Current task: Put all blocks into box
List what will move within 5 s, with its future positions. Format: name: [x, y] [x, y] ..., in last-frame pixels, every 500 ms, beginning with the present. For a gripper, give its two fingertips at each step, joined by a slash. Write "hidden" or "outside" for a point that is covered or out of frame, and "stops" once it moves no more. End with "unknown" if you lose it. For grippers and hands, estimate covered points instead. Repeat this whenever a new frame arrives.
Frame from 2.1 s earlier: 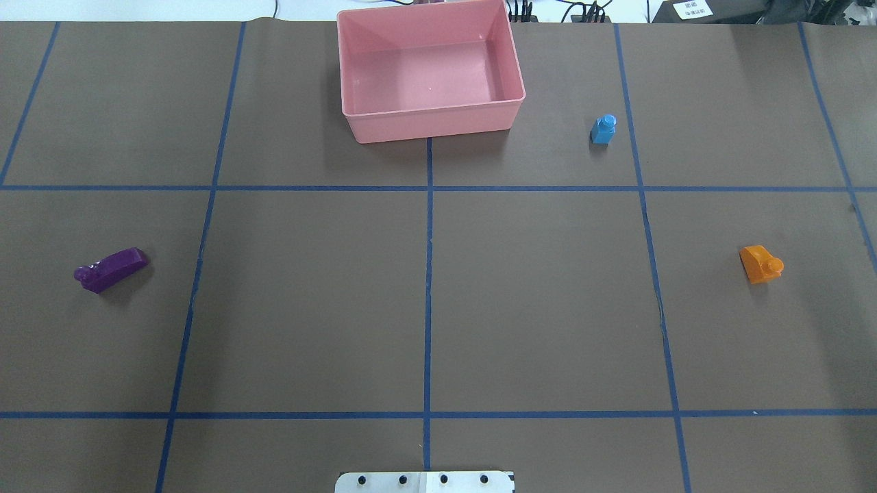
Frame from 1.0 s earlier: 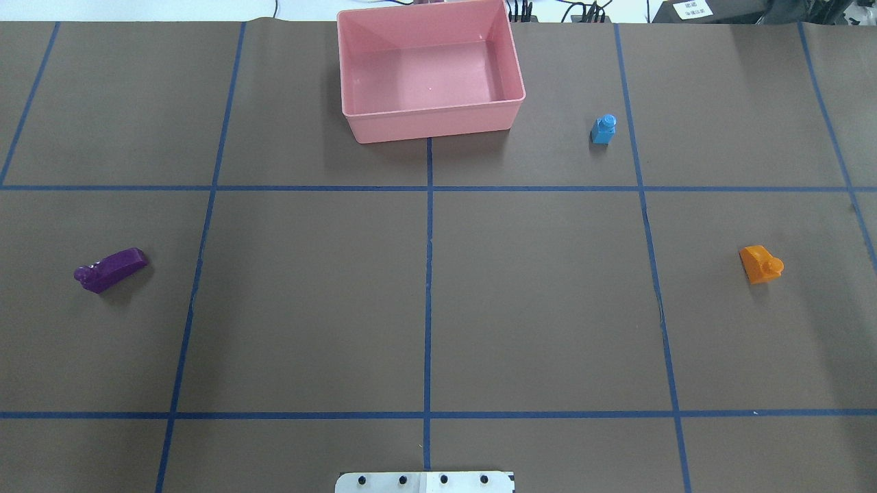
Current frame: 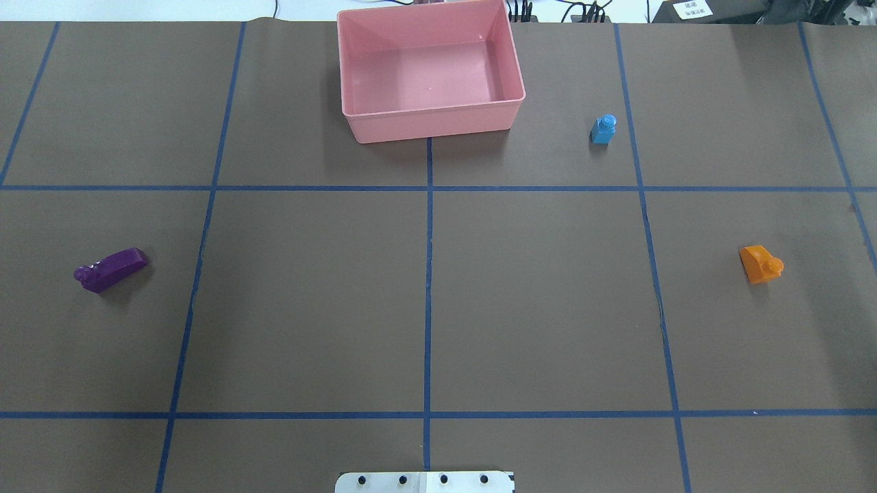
orange block: [761, 264] [761, 264] [761, 264] [761, 264] [761, 264] [761, 264] [761, 263] [749, 246] [697, 182] [621, 120] [516, 44]
robot's right gripper: outside outside [785, 257]/[835, 248] [749, 265]/[798, 255] [751, 268]/[799, 257] [756, 272]/[796, 260] [757, 270]/[787, 261] [748, 254]/[765, 249] [692, 187]/[710, 183] [590, 105]/[610, 104] [510, 44]/[529, 45]

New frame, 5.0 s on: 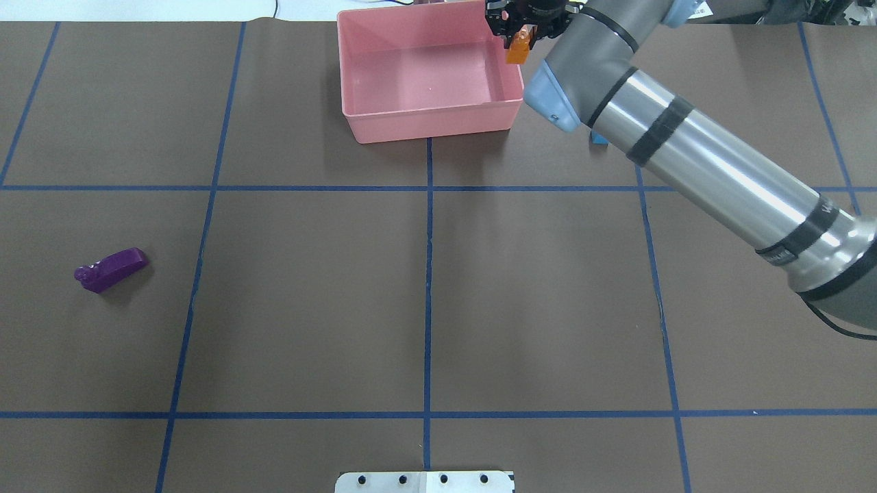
orange block: [518, 45] [500, 39] [499, 58] hidden hidden [486, 97] stops
robot's left gripper: outside outside outside outside outside outside outside [34, 229]/[65, 266] [70, 255]/[97, 292] [85, 260]/[110, 295] [95, 268]/[110, 289]
robot's right gripper: [512, 46]/[532, 47] [491, 45]/[510, 45] [493, 66]/[510, 65] [478, 66]/[520, 63] [471, 36]/[523, 34] [529, 42]/[585, 38] [635, 92]/[695, 84] [692, 137]/[754, 126] stops

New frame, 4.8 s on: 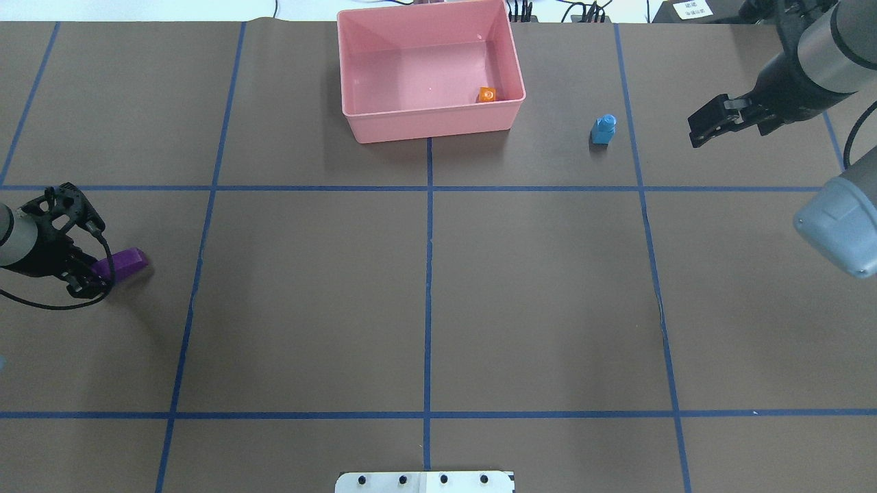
purple block: [114, 268] [114, 268] [125, 256] [149, 192] [234, 132] [317, 78] [360, 63] [365, 81] [370, 100] stops
robot's left gripper: [93, 266]/[110, 290] [96, 269]/[109, 287] [105, 261]/[117, 273] [133, 201]/[152, 207] [220, 132]/[241, 131] [316, 70]/[337, 66] [360, 63]/[379, 60] [357, 85]/[376, 83] [345, 85]/[393, 85] [253, 114]/[305, 125] [212, 130]/[265, 143]
robot's right gripper: [696, 141]/[759, 129] [695, 140]/[757, 128] [694, 139]/[756, 128] [693, 140]/[755, 128] [692, 140]/[755, 128] [691, 141]/[752, 129] [684, 140]/[744, 129] [665, 131]/[720, 121] [643, 116]/[696, 107] [612, 101]/[659, 94] [580, 108]/[624, 102]

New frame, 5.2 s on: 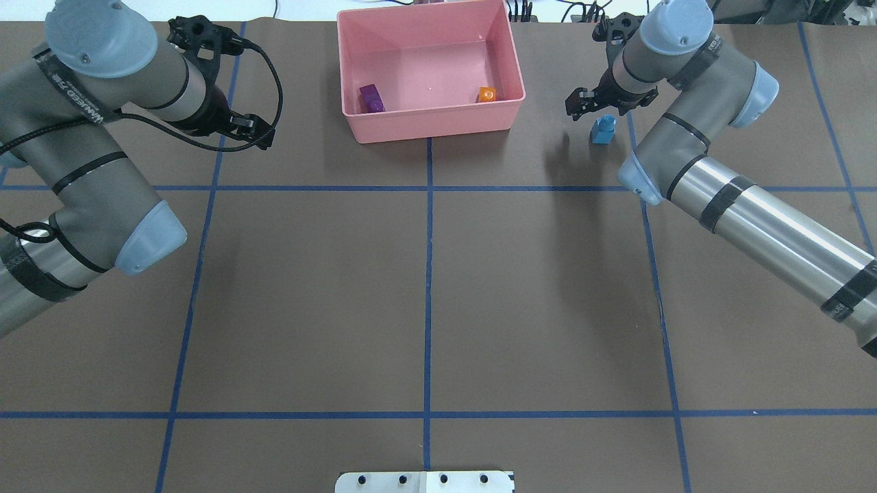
small blue block: [603, 130] [600, 128] [596, 127] [576, 103] [540, 65] hidden hidden hidden hidden [459, 95] [459, 95]
robot's left gripper: [213, 131]/[265, 144] [213, 133]/[266, 145] [214, 133]/[266, 145] [213, 133]/[266, 145] [214, 133]/[266, 145] [214, 133]/[266, 145] [214, 133]/[266, 145] [212, 135]/[264, 148] [174, 177]/[227, 191] [91, 253]/[148, 268] [14, 333]/[75, 349]
robot's right gripper: [579, 116]/[622, 111] [592, 128]/[626, 124] [592, 129]/[614, 127] [575, 106]/[592, 105] [525, 57]/[543, 58] [482, 32]/[501, 35] [458, 44]/[482, 48] [435, 42]/[477, 50] [457, 48]/[511, 54] [550, 77]/[608, 80] [654, 114]/[715, 111]

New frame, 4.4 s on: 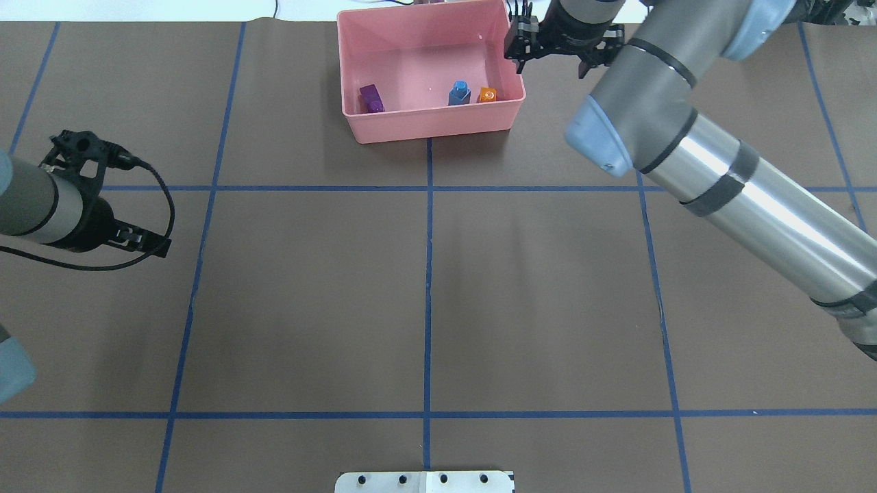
robot's left gripper: [106, 238]/[162, 254] [27, 317]/[87, 333] outside/[25, 423] outside outside outside outside outside outside outside outside
robot's right gripper: [529, 71]/[586, 75] [641, 109]/[703, 107] [689, 124]/[751, 118] stops

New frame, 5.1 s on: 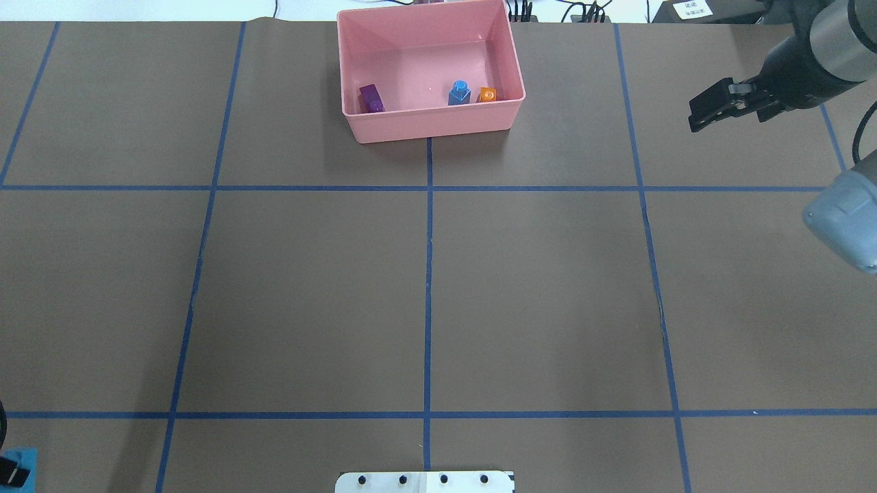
long blue studded block: [18, 479] [87, 393] [157, 305] [249, 201] [342, 96] [388, 52] [399, 57] [407, 71] [416, 85] stops
robot's left gripper: [3, 483]/[24, 486] [86, 358]/[104, 358] [159, 253]/[176, 252] [249, 131]/[268, 127] [344, 46]/[364, 40] [374, 24]/[394, 19] [383, 45]/[402, 40] [382, 56]/[419, 48] [343, 70]/[395, 65] [221, 114]/[267, 121] [183, 134]/[229, 144]
robot's right gripper: [695, 126]/[758, 116] [732, 138]/[795, 124] [841, 159]/outside outside outside outside outside outside outside outside outside

